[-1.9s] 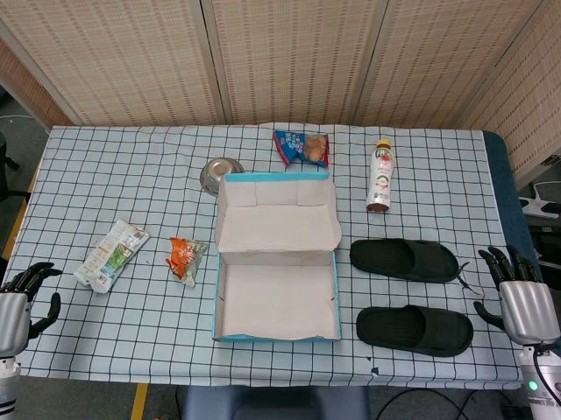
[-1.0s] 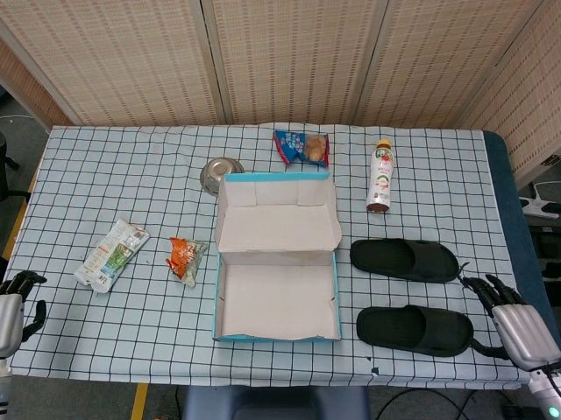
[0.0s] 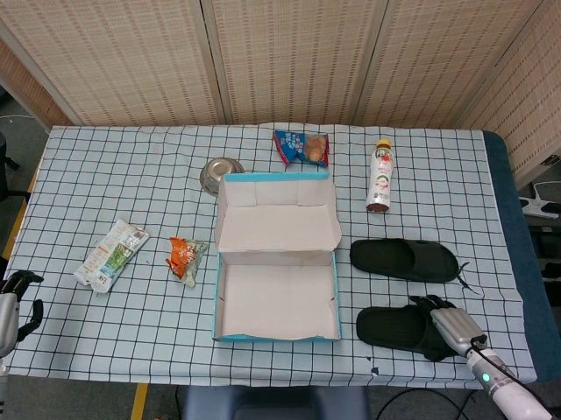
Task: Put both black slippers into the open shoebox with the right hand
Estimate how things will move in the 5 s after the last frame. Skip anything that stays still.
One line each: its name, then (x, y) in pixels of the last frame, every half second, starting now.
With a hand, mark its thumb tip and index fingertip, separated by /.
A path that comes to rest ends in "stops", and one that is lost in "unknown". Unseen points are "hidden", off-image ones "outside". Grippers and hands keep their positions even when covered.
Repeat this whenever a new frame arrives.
black slipper: (415, 331) (420, 322) (429, 296) (357, 291) (295, 293) (276, 304) (281, 311) (293, 311) (285, 300) stops
open blue shoebox: (277, 257) (277, 257) (277, 257) (277, 257) (277, 257) (277, 257) (284, 257) (294, 256) (285, 249) stops
right robot hand: (425, 355)/(409, 297) (435, 339)/(421, 298) (447, 312)/(435, 269) (372, 303)/(358, 263) (305, 301)/(291, 265) (286, 311)/(272, 276) (291, 316)/(278, 282) (303, 318)/(290, 283) (300, 309)/(280, 261) (346, 294)/(329, 234) (412, 285)/(402, 230)

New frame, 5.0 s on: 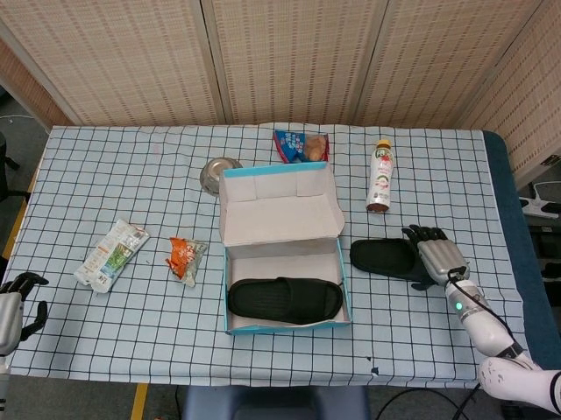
black slipper: (285, 300) (285, 300) (285, 300) (285, 300) (285, 300) (285, 300) (285, 300) (287, 301) (293, 303) stops
black slipper: (404, 260) (404, 260) (405, 262) (416, 239) (402, 233) (326, 241) (282, 248) (276, 263) (284, 264) (294, 264) (294, 267)
right robot hand: (412, 285)/(402, 230) (416, 281)/(408, 231) (416, 280)/(408, 241) (428, 258)/(422, 220) (404, 255)/(404, 220) (335, 263)/(330, 230) (288, 267)/(282, 235) (280, 282)/(273, 251) (288, 281)/(281, 251) (296, 279)/(289, 250) (297, 281)/(290, 254)

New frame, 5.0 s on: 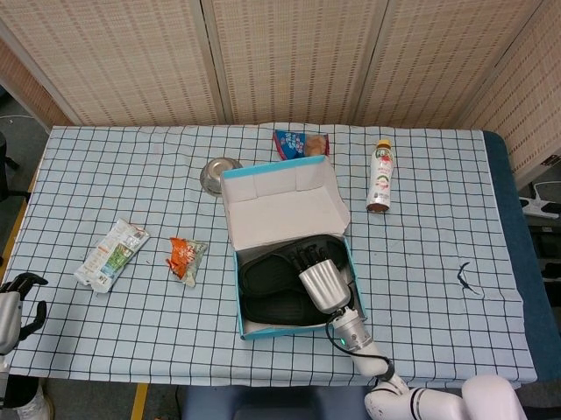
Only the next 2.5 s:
right robot hand: (297, 281)/(290, 254) (299, 281)/(288, 247) (300, 281)/(289, 243) (297, 283)/(290, 249) (287, 288)/(280, 261) (282, 294)/(274, 271)

